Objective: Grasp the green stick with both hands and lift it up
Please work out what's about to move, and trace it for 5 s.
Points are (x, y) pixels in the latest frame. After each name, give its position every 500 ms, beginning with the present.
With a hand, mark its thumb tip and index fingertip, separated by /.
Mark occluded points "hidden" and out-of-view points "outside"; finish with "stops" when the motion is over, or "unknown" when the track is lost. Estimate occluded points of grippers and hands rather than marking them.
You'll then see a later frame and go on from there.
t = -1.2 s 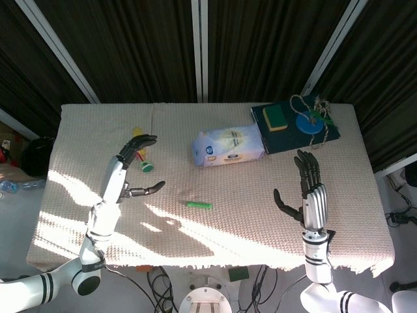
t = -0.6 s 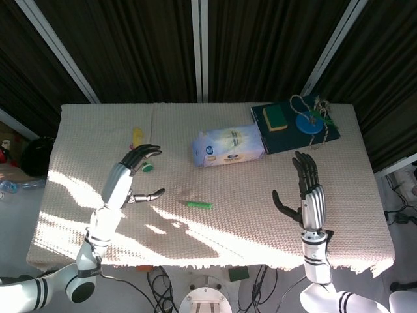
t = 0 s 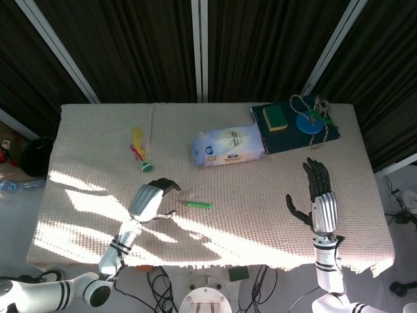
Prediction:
left robot hand: (175, 212)/(180, 190) (185, 214)/(190, 197) (192, 213)/(191, 200) (190, 210)/(190, 199) (190, 209)/(190, 201) stops
right robot hand: (288, 195)/(304, 164) (284, 194)/(299, 162) (284, 193)/(298, 161) (284, 194)/(298, 162) (286, 194)/(296, 163) (284, 195)/(293, 164) (277, 199)/(283, 169) (262, 207)/(261, 181) (237, 211)/(231, 197) (220, 210)/(214, 196) (213, 211)/(207, 198)

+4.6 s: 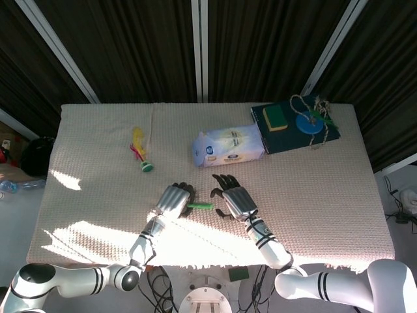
green clay stick: (200, 206) (200, 206) (200, 206) (200, 206) (200, 206) (200, 206) (200, 206) (200, 206) (200, 205) (201, 199) (201, 194)
left robot hand: (190, 208)/(191, 203) (191, 208)/(191, 203) (191, 208)/(192, 203) (191, 208)/(192, 203) (190, 208)/(191, 203) (190, 208)/(191, 203) (190, 208)/(191, 203) (190, 208)/(191, 203) (190, 209)/(191, 204) (191, 201)/(192, 196) (190, 196)/(190, 191)
right robot hand: (217, 210)/(212, 197) (212, 211)/(206, 199) (211, 212)/(206, 200) (211, 211)/(207, 202) (211, 211)/(207, 203) (210, 211)/(207, 203) (210, 210)/(207, 204) (210, 210)/(208, 204) (209, 208)/(208, 203) (210, 200)/(209, 195) (213, 197)/(212, 192)

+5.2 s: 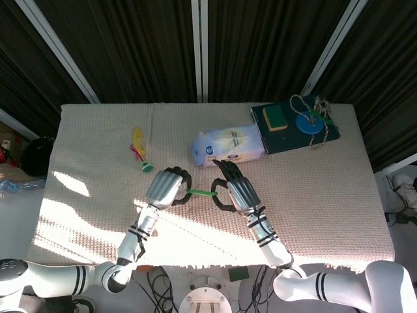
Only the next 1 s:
left robot hand: (190, 194)/(189, 189) (181, 192)/(180, 186) (167, 190)/(166, 185)
right robot hand: (214, 196)/(213, 191) (223, 192)/(223, 186) (235, 188)/(234, 183)

